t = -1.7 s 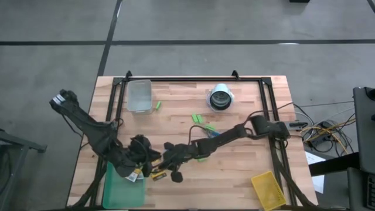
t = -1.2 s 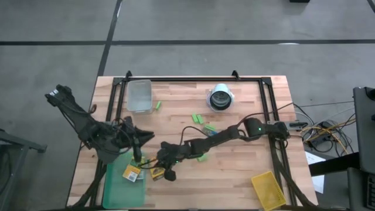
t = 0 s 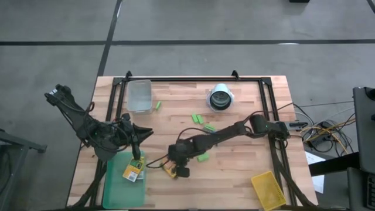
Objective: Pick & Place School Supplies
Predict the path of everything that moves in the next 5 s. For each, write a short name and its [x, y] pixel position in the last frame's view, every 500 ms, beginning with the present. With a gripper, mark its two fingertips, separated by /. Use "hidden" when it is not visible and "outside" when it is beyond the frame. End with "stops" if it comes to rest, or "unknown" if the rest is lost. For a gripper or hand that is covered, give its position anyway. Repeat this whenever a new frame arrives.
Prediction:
yellow crayon box: [169, 168] [177, 169] [185, 169] [187, 170] [188, 170] stops
robot's left gripper: [152, 129]/[153, 131] [152, 130]/[153, 132] [153, 142]/[154, 144] [156, 153]/[158, 154] [168, 166]/[169, 167] [176, 176]/[177, 177] [177, 174]/[178, 175] [178, 164]/[180, 165] [179, 159]/[180, 160] [179, 164]/[181, 165] [177, 169]/[178, 170]
robot's right gripper: [177, 162]/[177, 162] [188, 163]/[188, 163] [191, 164]/[191, 164] [187, 151]/[187, 151] [197, 144]/[197, 144] [200, 151]/[200, 151] [198, 151]/[198, 151] [200, 156]/[200, 156] [199, 165]/[199, 165] [194, 167]/[194, 167] [193, 164]/[193, 164]

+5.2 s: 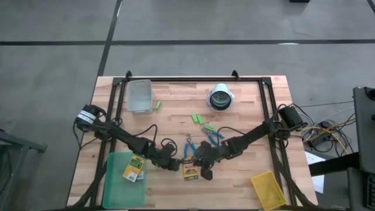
robot's left gripper: [177, 169]/[179, 170] [178, 169]/[181, 170] [180, 166]/[184, 166] [180, 165]/[184, 166] [180, 165]/[184, 166] stops

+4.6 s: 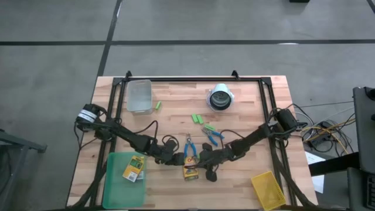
robot's right gripper: [196, 166]/[196, 166] [196, 166]/[196, 166] [196, 166]/[196, 166] [196, 166]/[196, 166] [196, 166]/[196, 166] [196, 166]/[196, 166] [197, 166]/[197, 166] [195, 165]/[195, 165] [196, 161]/[196, 161] [200, 148]/[200, 148] [201, 143]/[201, 143]

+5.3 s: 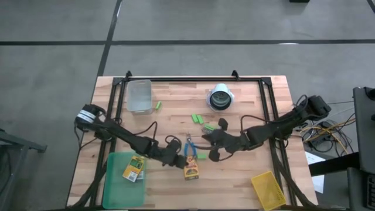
yellow crayon box: [191, 168] [166, 158] [137, 160] [125, 168] [124, 173] [125, 174] [122, 175] stops
robot's left gripper: [187, 164]/[188, 164] [169, 156]/[170, 156] [130, 148]/[132, 148] [120, 161]/[122, 161] [122, 168]/[123, 168] [122, 170]/[125, 171] [121, 170]/[127, 172] [134, 169]/[138, 171] [163, 143]/[166, 143] [165, 121]/[169, 121] [166, 105]/[169, 106]
robot's right gripper: [202, 136]/[202, 136] [204, 133]/[204, 133] [205, 133]/[205, 133] [206, 132]/[206, 132] [206, 132]/[206, 132] [206, 132]/[206, 132] [206, 132]/[206, 132] [205, 135]/[205, 135] [205, 137]/[205, 137] [205, 134]/[205, 134] [212, 120]/[212, 120]

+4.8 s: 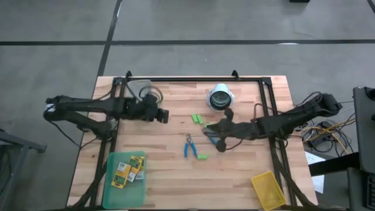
robot's left gripper: [164, 113]/[167, 114] [166, 97]/[168, 99] [170, 97]/[172, 99] [174, 95]/[176, 98] [175, 101]/[177, 103] [176, 102]/[178, 104] [176, 102]/[178, 105] [176, 102]/[178, 105] [174, 100]/[177, 102] [173, 116]/[176, 117] [175, 131]/[178, 133]
robot's right gripper: [207, 126]/[207, 126] [224, 111]/[224, 111] [231, 113]/[231, 113] [235, 115]/[235, 115] [235, 116]/[235, 116] [232, 118]/[232, 118] stops

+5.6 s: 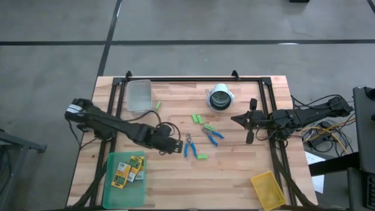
blue-handled pliers: [190, 146] [190, 146] [190, 146] [190, 146] [189, 146] [189, 145] hidden hidden hidden [139, 91] [139, 89]
robot's left gripper: [173, 146]/[176, 146] [182, 149]/[188, 150] [182, 149]/[188, 150] [183, 152]/[189, 153] [184, 152]/[185, 152] [186, 150]/[187, 150] [182, 134]/[184, 134] [158, 111]/[160, 110] [136, 98]/[138, 97] [131, 93]/[133, 92] [132, 95]/[134, 95]

